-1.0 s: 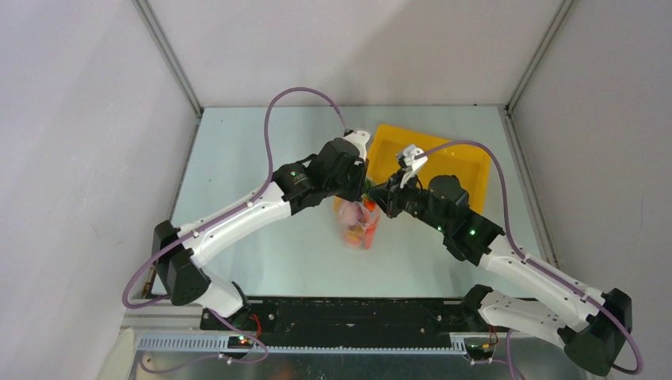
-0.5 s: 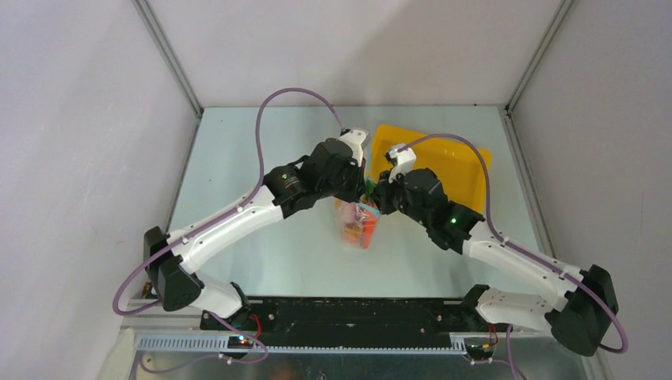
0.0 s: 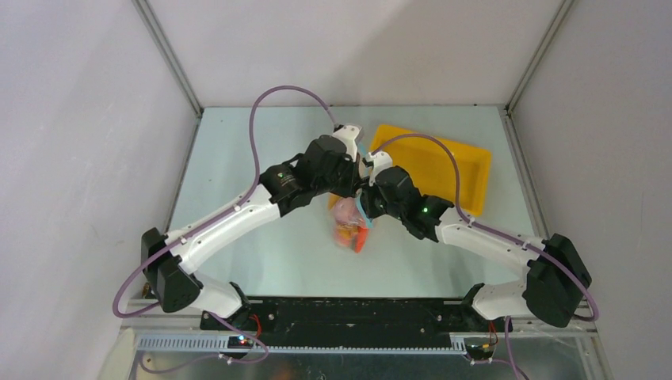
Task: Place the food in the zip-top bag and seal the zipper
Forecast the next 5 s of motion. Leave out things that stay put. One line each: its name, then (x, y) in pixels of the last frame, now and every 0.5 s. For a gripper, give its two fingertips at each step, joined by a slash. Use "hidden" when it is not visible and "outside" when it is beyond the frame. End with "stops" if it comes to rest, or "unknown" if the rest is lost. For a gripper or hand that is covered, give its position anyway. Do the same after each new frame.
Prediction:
clear zip-top bag with blue zipper: (351, 210) (352, 210) (350, 208) (351, 211) (359, 220) (359, 227) (363, 232) (362, 230) (357, 234) (357, 240) (357, 247)
orange toy carrot with green top: (363, 223) (363, 222) (363, 220) (364, 220) (372, 224) (371, 223) (375, 226) (376, 225) (371, 228) (371, 234) (371, 239)
purple toy onion: (344, 212) (343, 213) (343, 212) (344, 214) (354, 227) (357, 235) (361, 239) (363, 238) (361, 243) (363, 249) (366, 255)
yellow-orange toy food: (336, 203) (336, 203) (335, 203) (336, 205) (340, 219) (337, 228) (340, 232) (340, 232) (334, 237) (333, 245) (333, 253)
left gripper: (355, 190)/(359, 184) (357, 192)/(362, 184) (344, 192)/(349, 178) (334, 185)/(341, 166) (330, 191)/(328, 171) (331, 201)/(329, 181) (340, 210)/(342, 194) (345, 208)/(346, 200) (346, 211)/(346, 206) (350, 216)/(350, 211) (355, 221)/(355, 216)
right gripper: (363, 203)/(362, 194) (368, 201)/(366, 190) (367, 205)/(363, 193) (367, 205)/(363, 195) (365, 203)/(363, 196) (366, 202)/(364, 198) (368, 205)/(365, 201) (377, 211)/(376, 201) (376, 216)/(378, 205) (370, 219)/(371, 212) (364, 223)/(363, 218)

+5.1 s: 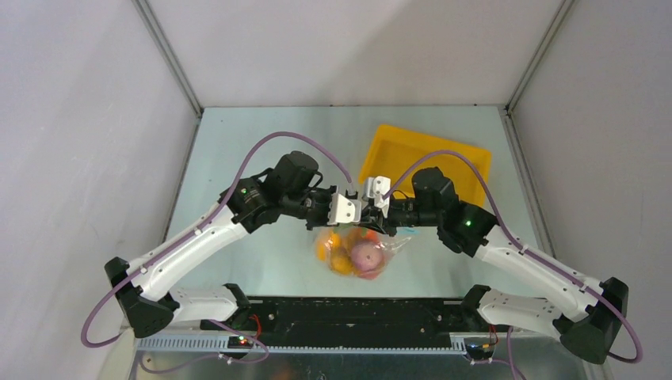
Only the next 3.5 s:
orange toy carrot with green top: (371, 240) (368, 237) (364, 234) (361, 231) (363, 234) (357, 233) stops
purple toy onion: (366, 256) (363, 250) (360, 247) stops
left gripper: (356, 222)/(356, 217) (352, 220)/(352, 216) (347, 218)/(347, 214) (341, 217)/(341, 212) (331, 220)/(331, 215) (312, 243)/(317, 189) (305, 148)/(314, 114) (271, 162)/(264, 135)
right gripper: (363, 224)/(362, 219) (373, 224)/(371, 220) (383, 225)/(382, 221) (393, 226)/(392, 222) (398, 230)/(397, 224) (425, 259)/(400, 242) (418, 207)/(404, 182) (457, 208)/(441, 192)

